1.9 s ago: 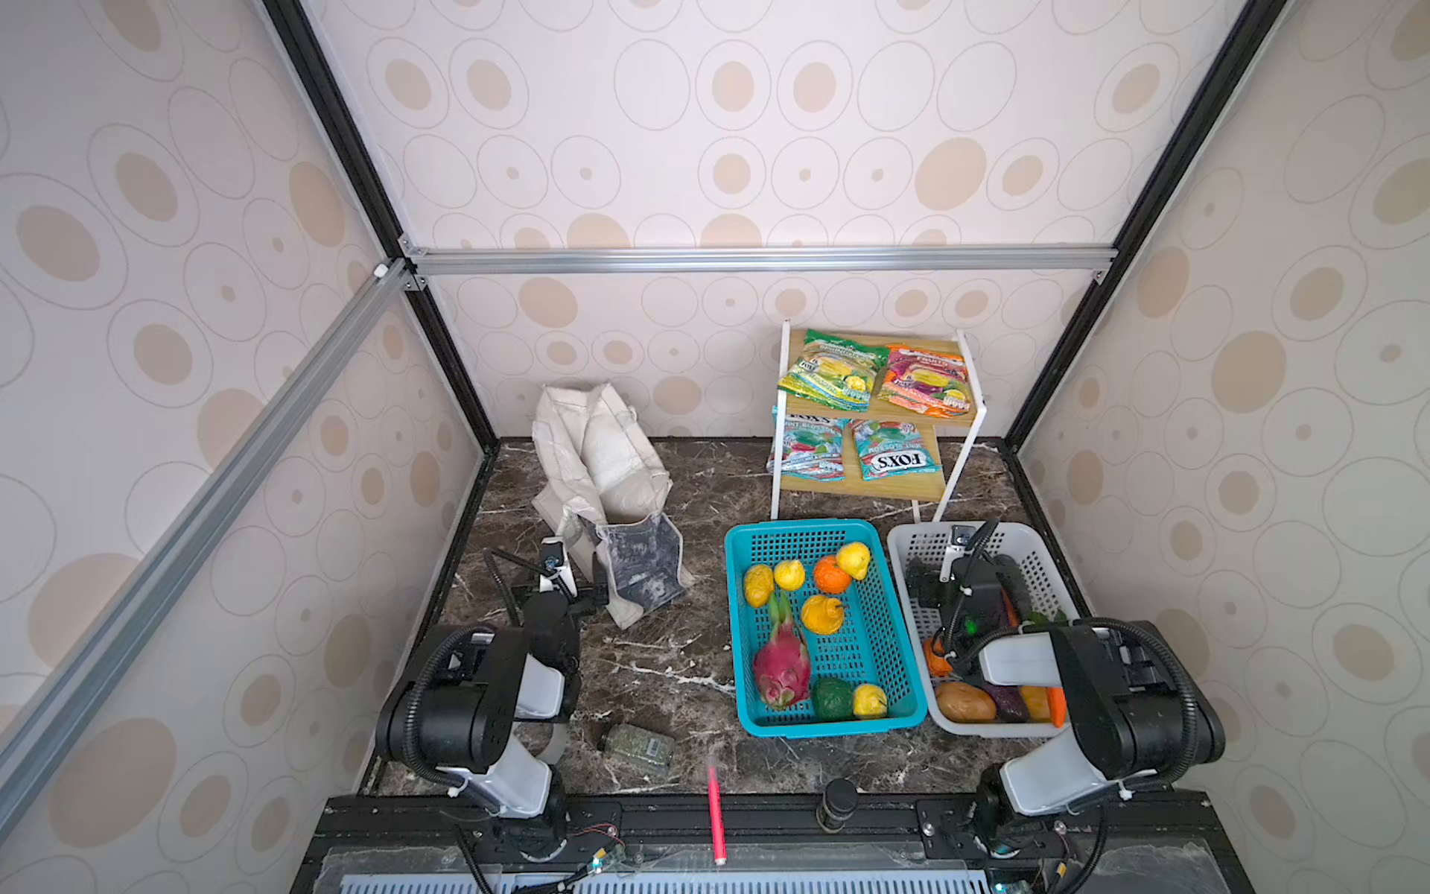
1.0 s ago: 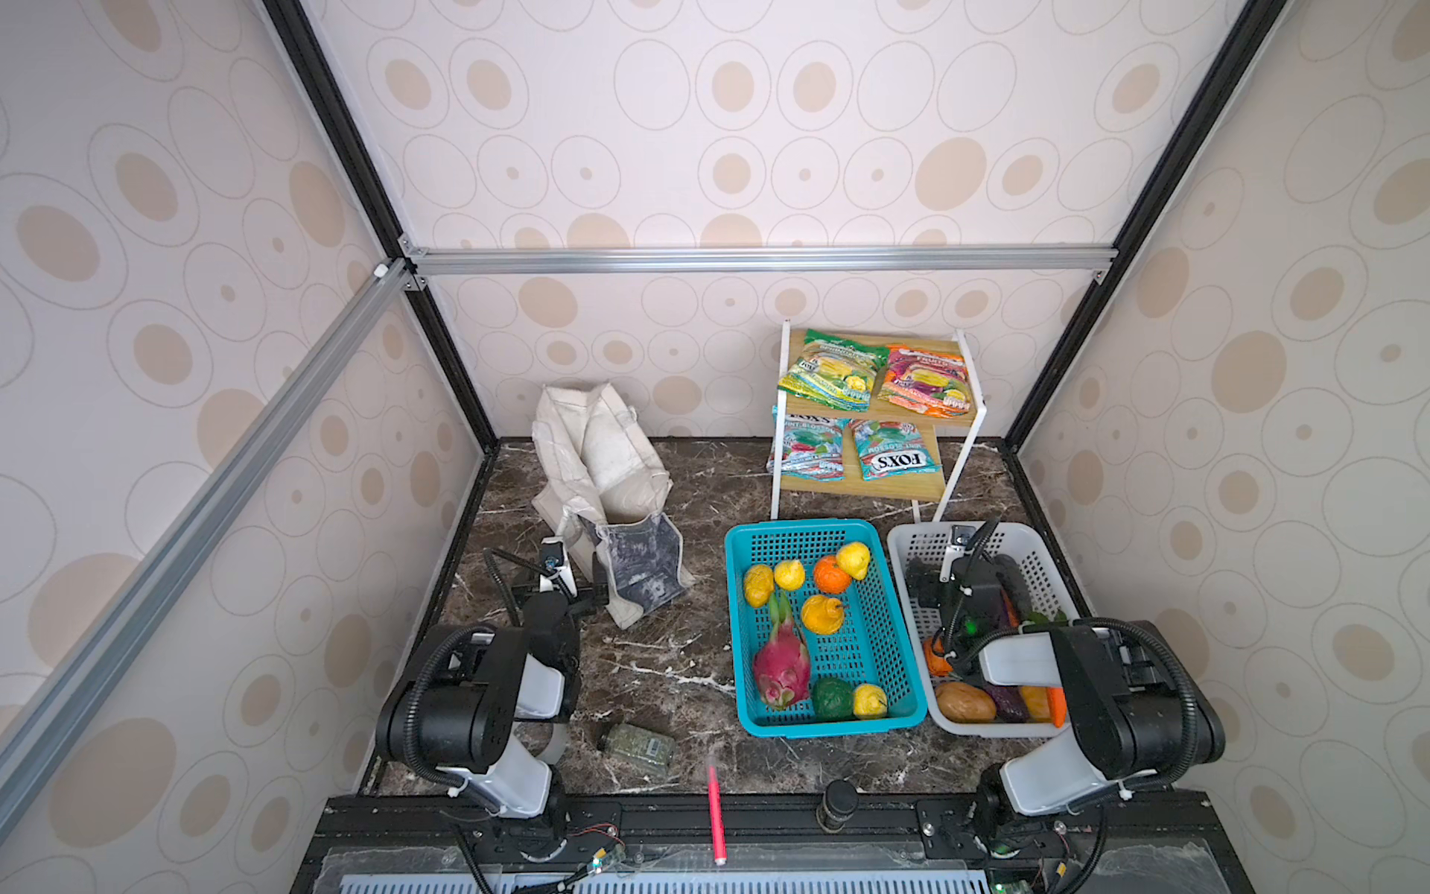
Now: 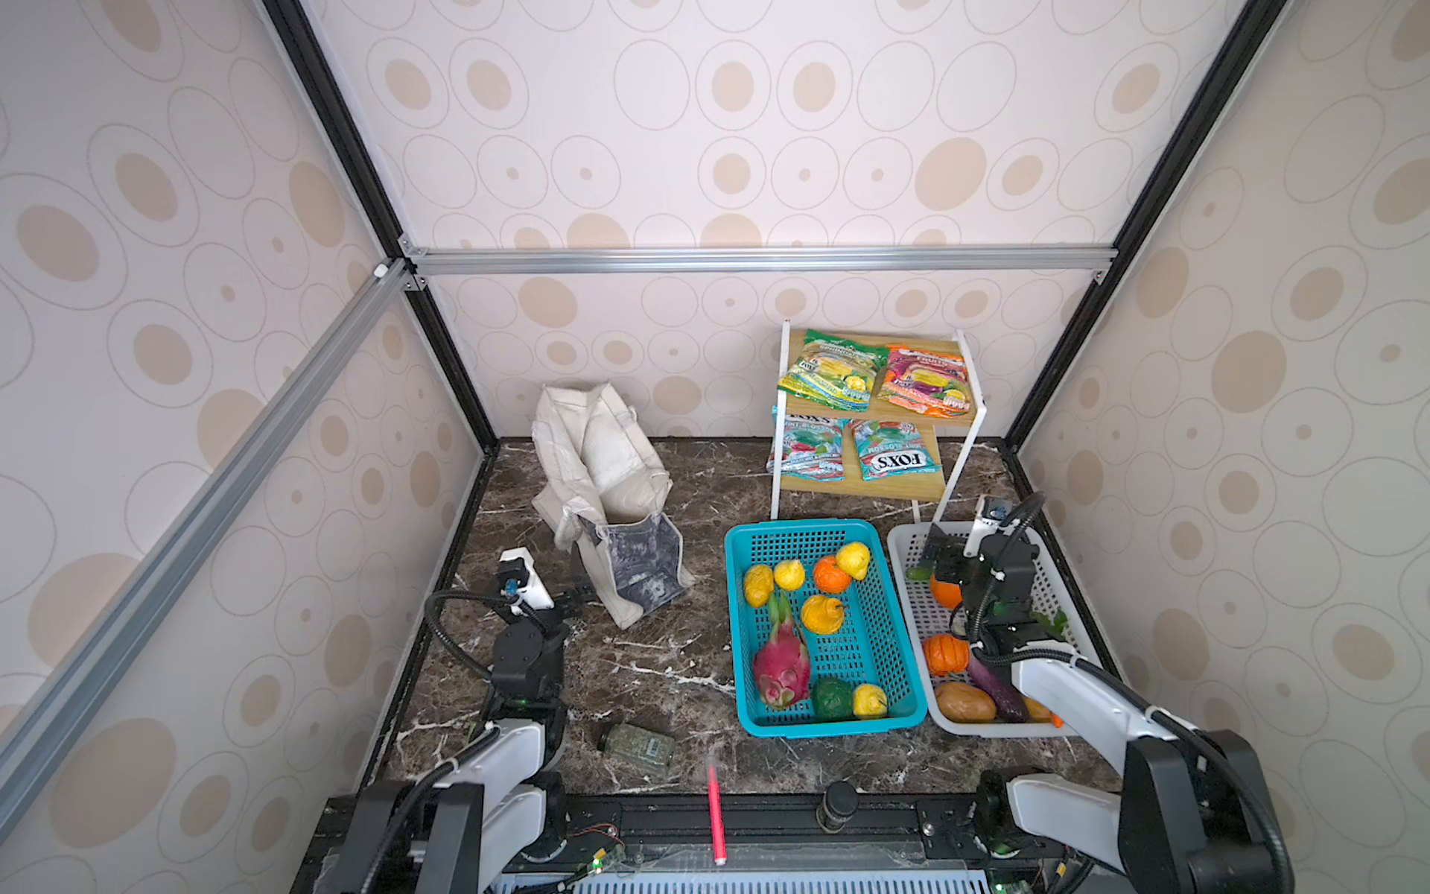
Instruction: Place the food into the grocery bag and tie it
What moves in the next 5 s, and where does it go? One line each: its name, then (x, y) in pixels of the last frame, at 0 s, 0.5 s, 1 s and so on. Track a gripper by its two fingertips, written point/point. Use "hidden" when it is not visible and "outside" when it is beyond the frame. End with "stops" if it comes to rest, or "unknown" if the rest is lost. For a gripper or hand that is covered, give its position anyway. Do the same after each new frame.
cream canvas grocery bag: (610, 501) (610, 501) (610, 501) (611, 502) (633, 517) (655, 532) stops
robot's left gripper: (513, 556)/(576, 545) (487, 497)/(543, 478) (613, 412)/(676, 407) (654, 473)/(689, 484) (681, 496)/(684, 498) (680, 489)/(725, 507) (548, 464)/(610, 455) (601, 512)/(603, 511) (591, 515)/(615, 512) (610, 512)/(611, 512) (587, 513)/(588, 512)
robot's right gripper: (935, 527)/(995, 537) (902, 497)/(946, 505) (830, 499)/(875, 493) (831, 506)/(880, 504) (814, 510)/(863, 505) (777, 517)/(826, 509) (735, 506)/(782, 494) (720, 521)/(768, 507) (698, 508)/(746, 507) (673, 506)/(703, 516) (701, 509)/(704, 510)

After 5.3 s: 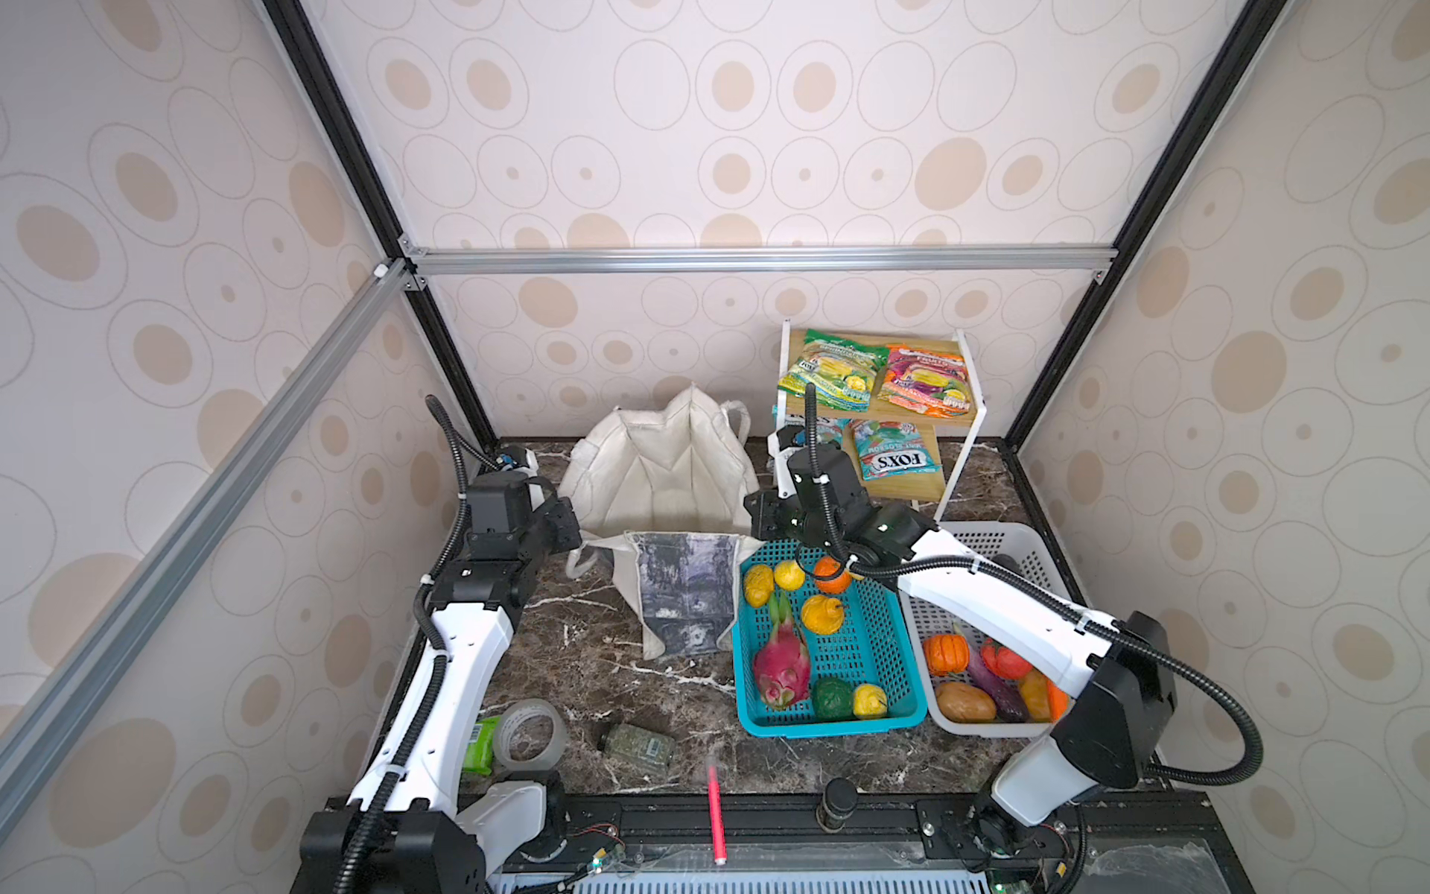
cream canvas grocery bag: (661, 519) (661, 534) (661, 545) (668, 547) stops
pink dragon fruit: (782, 659) (782, 659) (782, 659) (782, 659) (781, 659) (779, 659) (777, 658) (784, 647) (803, 588) (751, 488) (678, 516)
robot's left gripper: (556, 509)/(558, 508) (561, 508)/(563, 507) (562, 516)/(564, 516) (574, 527)/(576, 527) (577, 531)/(578, 531) stops
robot's right gripper: (749, 500)/(753, 500) (751, 522)/(755, 521) (746, 534)/(750, 533) (752, 561)/(776, 557) (825, 594)/(884, 587) (780, 650)/(832, 645) (755, 664)/(803, 662) (762, 656)/(805, 655) (801, 604)/(846, 599) (722, 486)/(771, 475) (651, 533)/(693, 520)

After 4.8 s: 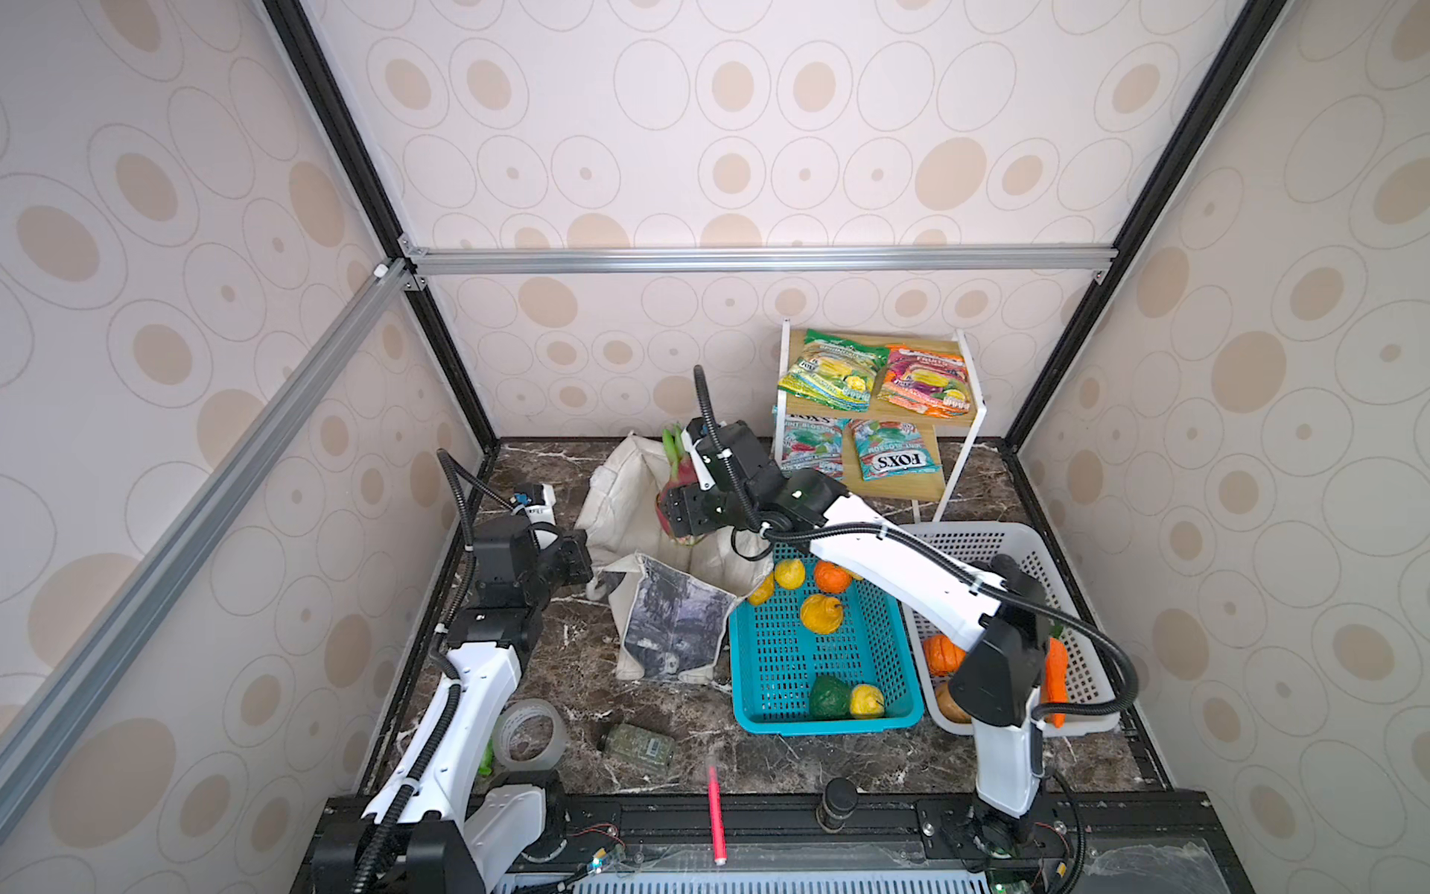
pink dragon fruit: (679, 494) (677, 541) stops
yellow lemon: hidden (856, 559) (860, 561) (860, 561) (860, 563) hidden hidden hidden (854, 597) stops
robot's right gripper: (663, 506)/(708, 494) (651, 553)/(691, 542) (651, 566)/(701, 552) (642, 534)/(695, 516) (749, 479)/(817, 462) (841, 549)/(906, 544) (841, 553)/(891, 552) (831, 561)/(872, 560) (837, 562)/(879, 561) (836, 585)/(871, 582) (833, 599)/(860, 596)

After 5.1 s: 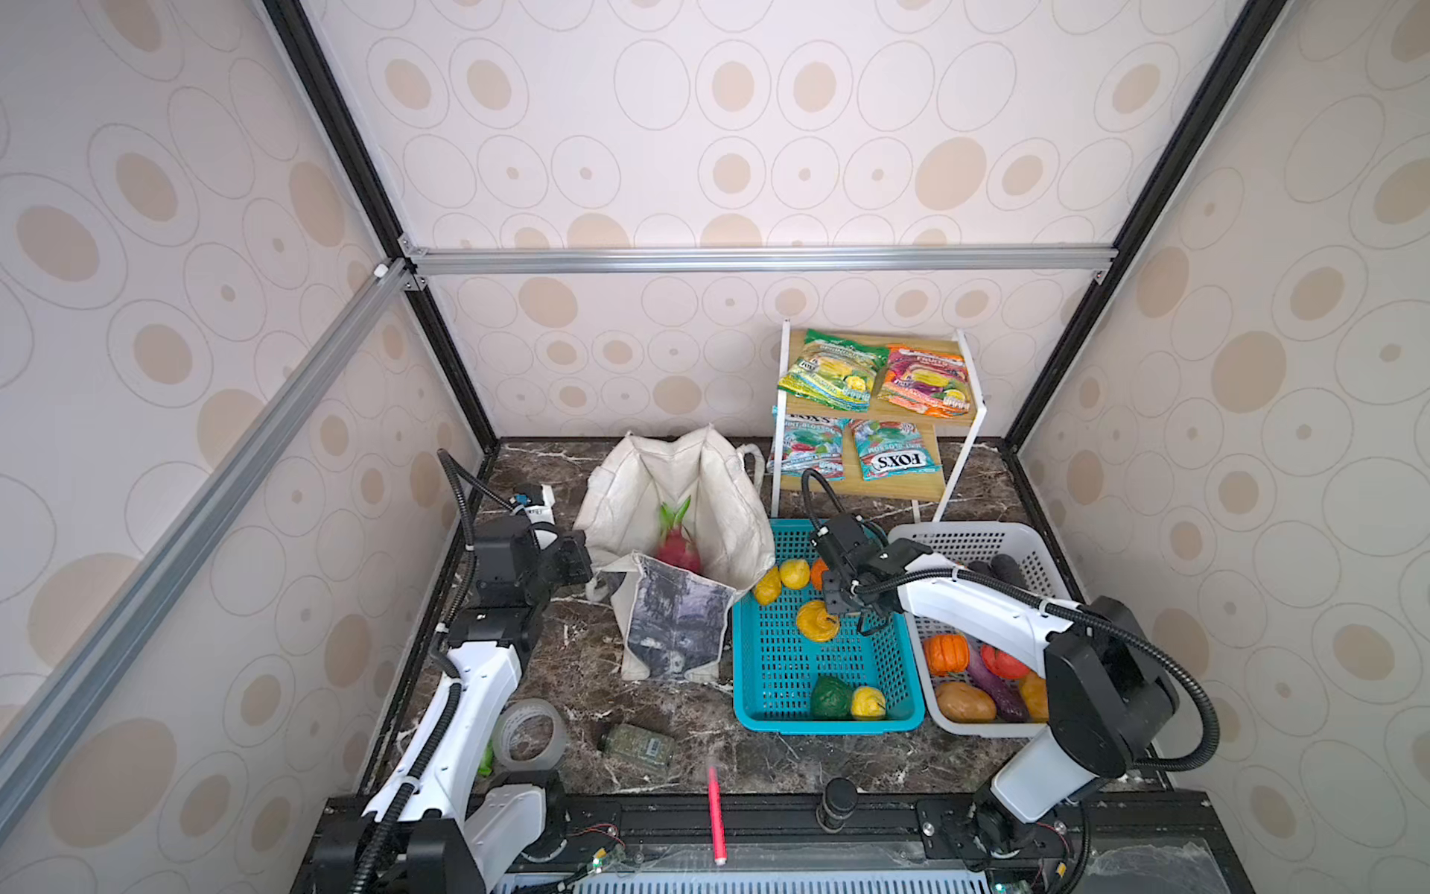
robot's right gripper: (836, 593)/(864, 590) (833, 594)/(862, 590) (826, 599)/(858, 597) (824, 601)/(852, 600) (833, 576)/(862, 575) (763, 505)/(794, 497) (660, 541)/(685, 529) (657, 571)/(681, 561) (654, 575)/(706, 551) (706, 501)/(775, 481) (803, 548)/(870, 542)

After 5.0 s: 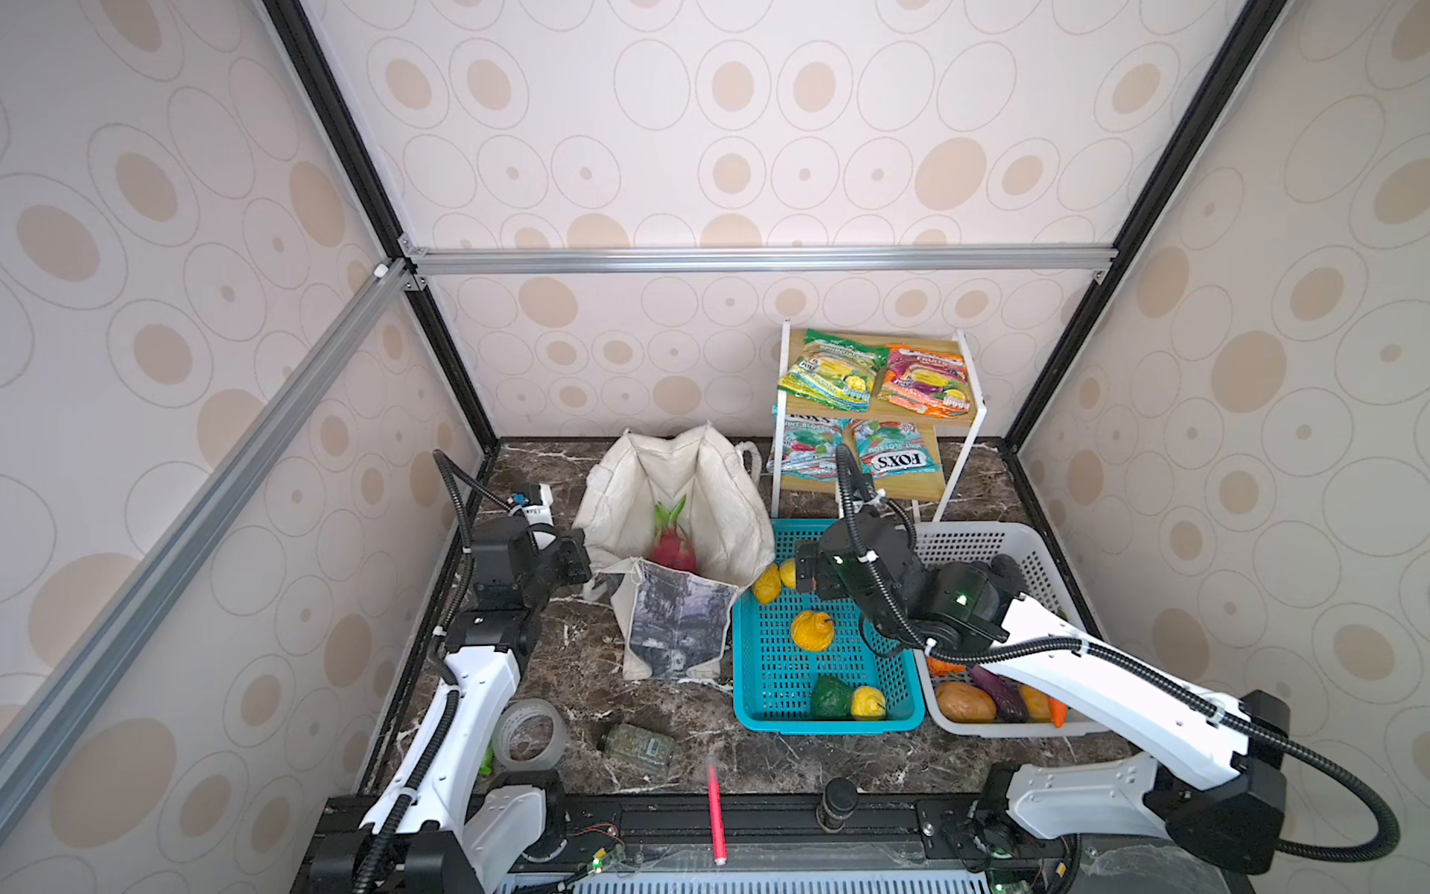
cream canvas grocery bag: (675, 550) (675, 550) (675, 550) (675, 550) (675, 550) (675, 550) (675, 550) (675, 550) (674, 550) (669, 545) (654, 527)
round yellow-orange fruit: (813, 633) (813, 633) (813, 633) (811, 633) (815, 618) (804, 538) (690, 522) (659, 552) hidden hidden hidden
robot's left gripper: (580, 533)/(581, 533) (580, 533)/(581, 533) (580, 533)/(581, 533) (580, 533)/(581, 533) (580, 533)/(581, 533) (580, 533)/(582, 533) (580, 533)/(582, 533) (581, 533)/(582, 533) (579, 533)/(581, 533) (578, 532)/(579, 532) (576, 482)/(578, 482)
robot's right gripper: (799, 545)/(866, 538) (810, 599)/(863, 599) (805, 621)/(841, 622) (809, 622)/(830, 623) (820, 610)/(837, 611) (821, 535)/(838, 534) (698, 502)/(715, 500) (654, 553)/(682, 549) (667, 533)/(725, 522) (745, 539)/(786, 538) (686, 523)/(690, 523)

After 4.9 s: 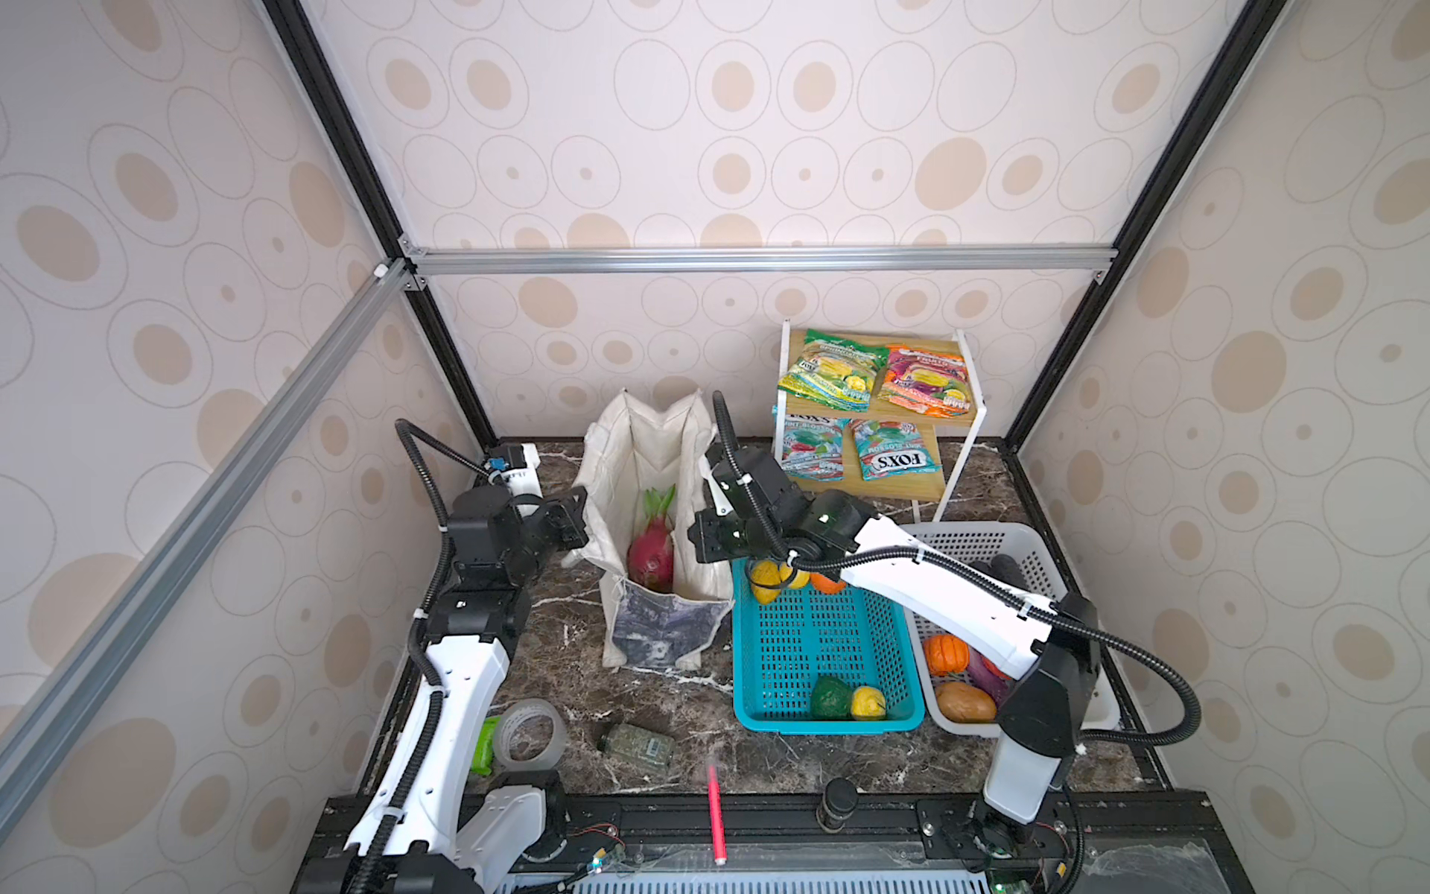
green and yellow snack packet: (833, 371) (833, 371) (833, 371) (833, 371) (833, 371) (833, 370) (833, 369) (831, 366) (828, 358) (815, 381) (727, 442)
robot's left gripper: (581, 491)/(583, 490) (557, 481)/(559, 480) (567, 526)/(568, 526) stops
robot's right gripper: (693, 532)/(696, 532) (732, 520)/(735, 520) (719, 530)/(765, 523) (822, 402)/(889, 405) (840, 392)/(876, 403) (843, 389)/(878, 402) (839, 396)/(865, 407) (846, 397)/(847, 397) (841, 343)/(842, 344) (822, 348)/(823, 348) (731, 410)/(732, 410)

